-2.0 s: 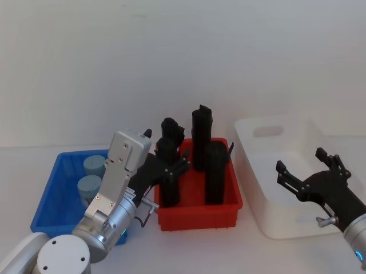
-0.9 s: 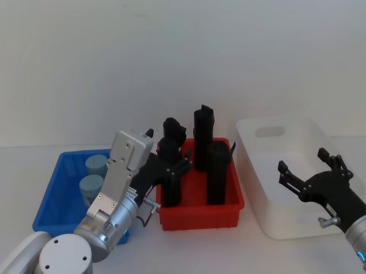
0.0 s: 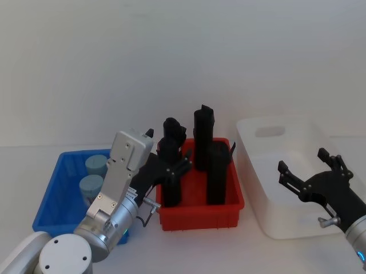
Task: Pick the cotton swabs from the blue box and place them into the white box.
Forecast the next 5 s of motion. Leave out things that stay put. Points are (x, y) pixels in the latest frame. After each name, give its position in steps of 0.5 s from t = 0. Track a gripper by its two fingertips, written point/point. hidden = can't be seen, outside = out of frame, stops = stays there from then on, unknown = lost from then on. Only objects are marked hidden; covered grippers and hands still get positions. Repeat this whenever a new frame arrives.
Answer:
robot's right gripper: (280, 165)/(318, 153) (280, 165)/(318, 153) (280, 165)/(318, 153) (279, 164)/(317, 151) (255, 162)/(290, 145) (234, 173)/(264, 153) (220, 169)/(249, 150) (206, 166)/(235, 148) (199, 165)/(228, 149) (197, 162)/(222, 149) (201, 159)/(216, 151)

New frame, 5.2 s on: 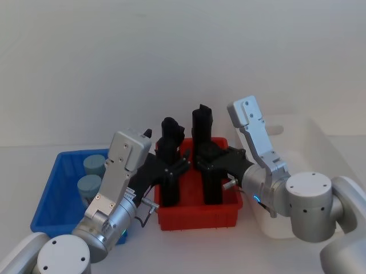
black garbage bag roll: (212, 173) (212, 156) (222, 113) (253, 88) (287, 86) (279, 118) (271, 151) (267, 170) stops
robot's left gripper: (150, 135)/(186, 153) (150, 135)/(186, 153) (150, 135)/(186, 153) (150, 135)/(186, 153) (150, 135)/(186, 153) (150, 135)/(186, 153) (150, 135)/(186, 153) (124, 138)/(160, 156) (77, 158)/(114, 173) (66, 178)/(103, 191) (77, 182)/(109, 196)
robot's right gripper: (201, 158)/(216, 151) (201, 143)/(216, 135) (213, 95)/(231, 88) (253, 54)/(274, 49) (279, 67)/(299, 62) (262, 93)/(289, 86) (253, 101)/(290, 92) (252, 103)/(289, 94) stops

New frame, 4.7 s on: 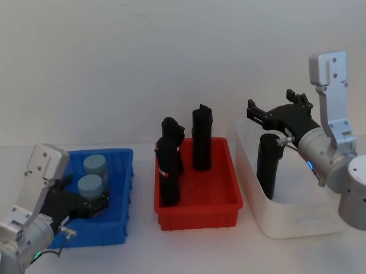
cotton swab jar with blue lid: (93, 196) (93, 196) (93, 196) (93, 196) (93, 196) (93, 196) (93, 196) (93, 192) (96, 175) (97, 143) (96, 91)
robot's left gripper: (71, 181)/(106, 194) (78, 183)/(109, 197) (74, 184)/(104, 197) (71, 185)/(101, 198) (74, 180)/(104, 193) (78, 176)/(107, 189) (84, 177)/(105, 186) (84, 177)/(104, 185) (87, 163)/(107, 173) (88, 131)/(109, 143) (82, 77)/(105, 93)
robot's right gripper: (252, 104)/(288, 94) (252, 104)/(288, 94) (252, 104)/(288, 94) (252, 104)/(288, 94) (252, 104)/(288, 94) (252, 104)/(288, 94) (252, 104)/(288, 94) (252, 104)/(288, 94) (252, 104)/(288, 94) (252, 104)/(288, 94) (242, 98)/(278, 87)

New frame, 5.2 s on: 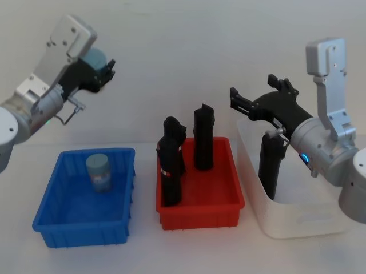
cotton swab jar with blue lid: (96, 70) (121, 21) (167, 6) (190, 11) (200, 20) (212, 31) (216, 35) (220, 40) (223, 44) stops
robot's left gripper: (83, 49)/(107, 66) outside/(134, 14) outside outside/(204, 3) outside/(216, 13) (208, 5)/(228, 27) (213, 12)/(233, 34) (216, 15)/(236, 38) (217, 16)/(237, 38) stops
robot's right gripper: (232, 92)/(268, 80) (205, 89)/(240, 72) (200, 89)/(234, 70) (205, 80)/(241, 61) (203, 71)/(240, 53) (200, 66)/(239, 47) (200, 63)/(239, 44) (199, 61)/(238, 42) (197, 61)/(235, 41) (197, 60)/(235, 40) (203, 56)/(229, 43)

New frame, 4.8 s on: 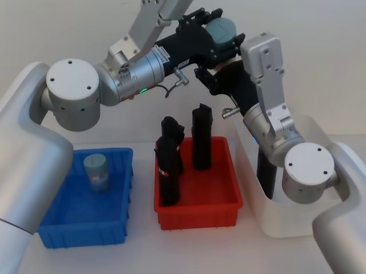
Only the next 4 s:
cotton swab jar with blue lid: (222, 45) (222, 46) (221, 47) (221, 47) (257, 67) (293, 86) (320, 106) (290, 185) (295, 188)
robot's right gripper: (199, 58)/(232, 41) (203, 56)/(228, 43) (203, 57)/(228, 44) (203, 57)/(228, 44) (232, 62)/(257, 52) (284, 82)/(310, 77) (301, 109)/(327, 106) (285, 123)/(315, 118) (277, 128)/(313, 121)

